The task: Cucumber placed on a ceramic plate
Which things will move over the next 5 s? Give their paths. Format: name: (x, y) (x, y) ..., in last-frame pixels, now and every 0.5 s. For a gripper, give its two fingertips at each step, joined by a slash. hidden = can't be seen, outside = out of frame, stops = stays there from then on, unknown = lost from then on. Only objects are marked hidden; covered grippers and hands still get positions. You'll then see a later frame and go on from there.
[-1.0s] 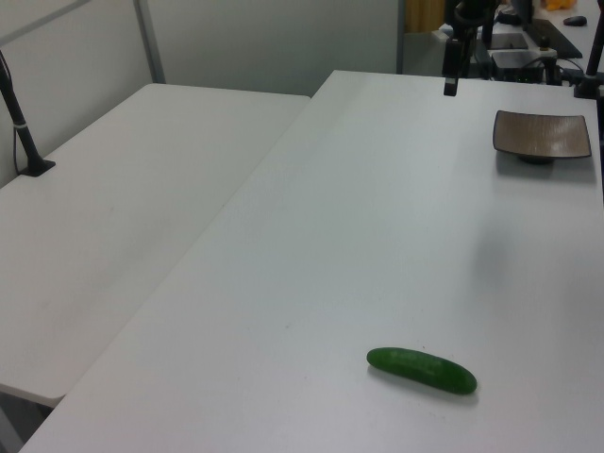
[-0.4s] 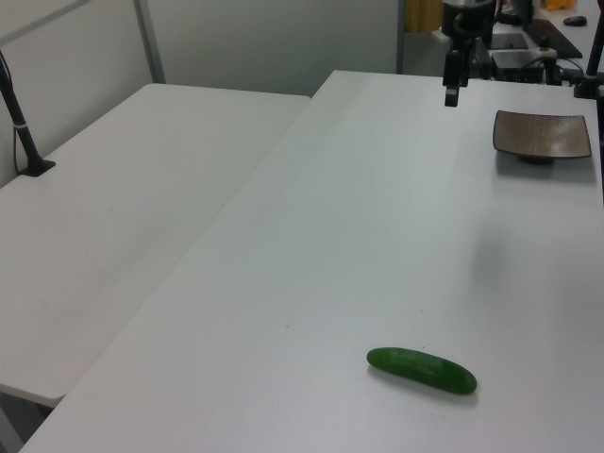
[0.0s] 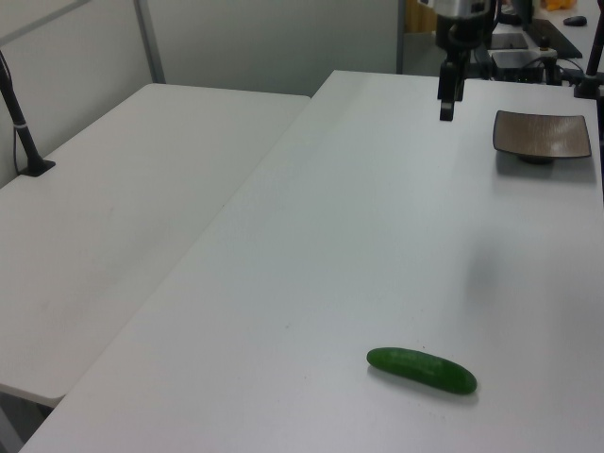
green cucumber: (422, 370) (422, 370) (422, 370) (422, 370) (422, 370) (421, 365) (399, 324) (388, 265) (396, 204) (435, 151) (463, 108)
gripper: (456, 103)/(447, 121) (447, 148)/(438, 170) (427, 239)/(413, 266) (425, 309)/(416, 343) (424, 346)/(417, 388) (417, 356)/(413, 376) (399, 321)/(392, 339) (379, 258)/(371, 273) (395, 199)/(389, 213) (431, 150)/(428, 163) (461, 108)/(458, 119)

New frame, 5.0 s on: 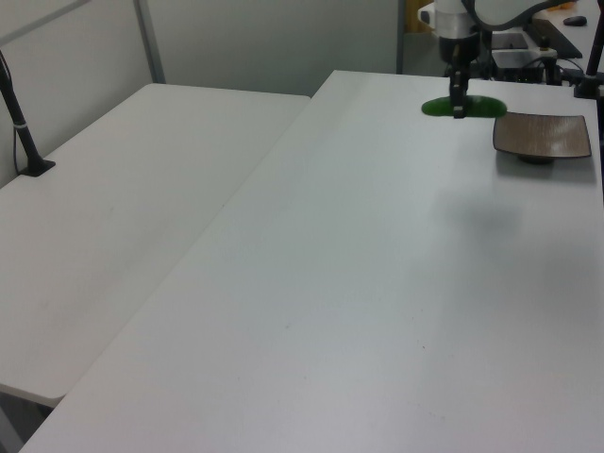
green cucumber: (464, 107) (494, 102) (513, 111) (529, 131) (532, 136) stops
gripper: (462, 107)/(460, 118) (493, 98)/(493, 108) (509, 112)/(510, 121) (533, 124)/(535, 133) (529, 116)/(533, 133) (513, 96)/(506, 104) (503, 47)/(491, 48) (477, 64)/(467, 68) (453, 78)/(445, 92) (451, 79)/(443, 96) (452, 82)/(445, 100)

